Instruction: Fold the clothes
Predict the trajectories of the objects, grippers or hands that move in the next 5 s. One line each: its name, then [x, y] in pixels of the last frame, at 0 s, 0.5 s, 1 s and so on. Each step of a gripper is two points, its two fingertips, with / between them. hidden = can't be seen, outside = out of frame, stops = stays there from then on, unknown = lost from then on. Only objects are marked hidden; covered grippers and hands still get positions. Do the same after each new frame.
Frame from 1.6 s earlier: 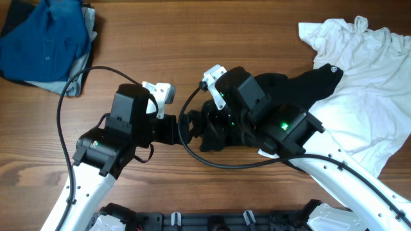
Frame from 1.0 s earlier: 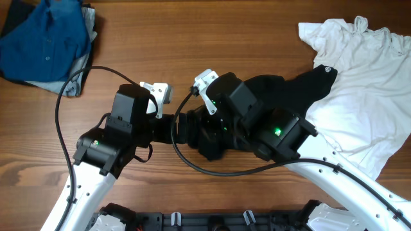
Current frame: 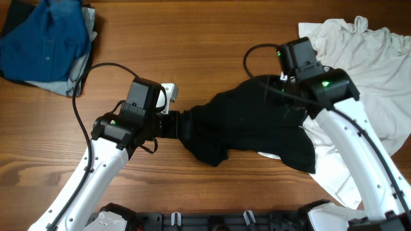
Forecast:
white shirt: [360, 99] [360, 99] [360, 99] [360, 99] [360, 99] [360, 100] [360, 101] [361, 103] [363, 108] [366, 114] [366, 116]
robot's right gripper: [277, 92]/[278, 92] [269, 101]/[269, 101] [311, 102]/[311, 102] [321, 112]/[321, 112] [324, 113]/[324, 113] [329, 117]/[329, 117] [325, 123]/[326, 124] [351, 143]/[351, 143] [370, 161]/[370, 162] [381, 167]/[381, 169] [338, 129]/[344, 141]

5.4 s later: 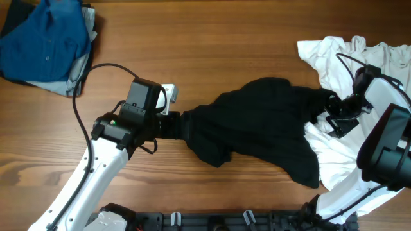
white shirt: [364, 116] [363, 114] [363, 114] [363, 114] [366, 116] [370, 117] [376, 117] stops
robot's left gripper: [166, 122]/[195, 123] [166, 122]/[195, 123] [166, 122]/[195, 124] [166, 122]/[195, 123] [165, 120]/[195, 121] [161, 126]/[190, 126] [170, 126]/[197, 125] [182, 143]/[207, 138] [187, 140]/[209, 135] stops
robot's right gripper: [315, 119]/[327, 134] [315, 97]/[328, 109] [335, 71]/[352, 81] [331, 74]/[348, 85] [272, 83]/[293, 87] [271, 93]/[291, 100] [270, 99]/[290, 107] [270, 99]/[291, 106] [271, 99]/[291, 106] [260, 88]/[283, 90] [246, 112]/[266, 107]

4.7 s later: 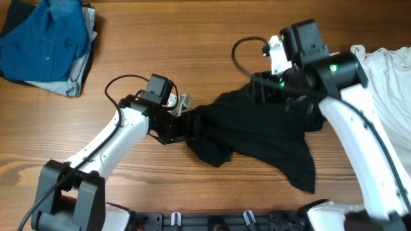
black shirt: [263, 126] [263, 126] [263, 126] [263, 126] [263, 126] [262, 126] [261, 126] [260, 125] [228, 112] [215, 111] [213, 112]
robot's left gripper: [186, 138]/[207, 134] [185, 138]/[207, 134] [185, 138]/[207, 134] [185, 138]/[207, 134] [187, 134]/[207, 130] [199, 134]/[199, 134] [195, 129]/[203, 127] [197, 124]/[198, 124] [177, 88]/[178, 88] [145, 88]/[161, 83] [144, 93]/[160, 89]
robot's right gripper: [249, 93]/[272, 89] [248, 122]/[265, 117] [245, 126]/[266, 119] [243, 126]/[268, 119] [243, 126]/[268, 119] [243, 127]/[268, 119] [242, 127]/[269, 119] [242, 127]/[269, 119] [242, 125]/[269, 117] [235, 123]/[267, 114] [266, 111]/[293, 115]

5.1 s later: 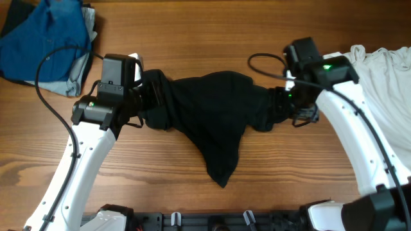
robot's left gripper: [144, 94]/[160, 90] [145, 97]/[160, 93] [144, 101]/[160, 96] [146, 103]/[162, 98] [146, 104]/[162, 99] stops
robot's right gripper: [269, 112]/[297, 116] [257, 124]/[279, 128] [255, 119]/[274, 122] [258, 118]/[275, 122] [271, 120]/[285, 126] [267, 113]/[279, 118] [262, 117]/[262, 117] [267, 116]/[267, 117] [283, 80]/[283, 80] [309, 66]/[309, 66] [271, 105]/[272, 106]

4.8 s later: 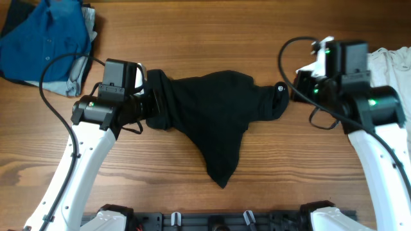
robot's left gripper: [147, 106]/[163, 101] [147, 108]/[163, 103] [147, 109]/[164, 105] [147, 110]/[164, 106] [147, 110]/[164, 106] [147, 111]/[164, 106] [147, 112]/[164, 107] [147, 114]/[163, 109] stops
robot's right gripper: [294, 86]/[295, 87] [237, 134]/[258, 134] [216, 156]/[236, 154] [222, 171]/[242, 170] [218, 167]/[237, 166] [211, 178]/[230, 175] [209, 183]/[229, 182] [211, 180]/[235, 180] [219, 177]/[230, 176] [226, 167]/[226, 167] [230, 147]/[231, 147]

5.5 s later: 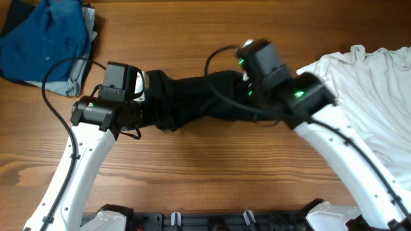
black shirt: [212, 99] [229, 85] [234, 85] [243, 83] [261, 79] [268, 78] [264, 81] [274, 85] [283, 90] [286, 94] [284, 94]
robot's left gripper: [145, 115]/[165, 111] [141, 116]/[172, 109] [162, 119]/[191, 115] [166, 120]/[193, 118] [166, 121]/[192, 119] [169, 113]/[195, 111] [189, 111]/[214, 109] [201, 120]/[225, 119] [198, 126]/[218, 126] [195, 130]/[217, 128] [199, 136]/[220, 133]
robot's right gripper: [241, 82]/[241, 82] [278, 44]/[279, 44] [281, 42]/[281, 42] [285, 38]/[286, 38] [321, 14]/[321, 14] [311, 14]/[311, 14] [309, 11]/[309, 11] [344, 22]/[345, 22] [383, 33]/[383, 33] [381, 35]/[382, 35] [375, 35]/[375, 35]

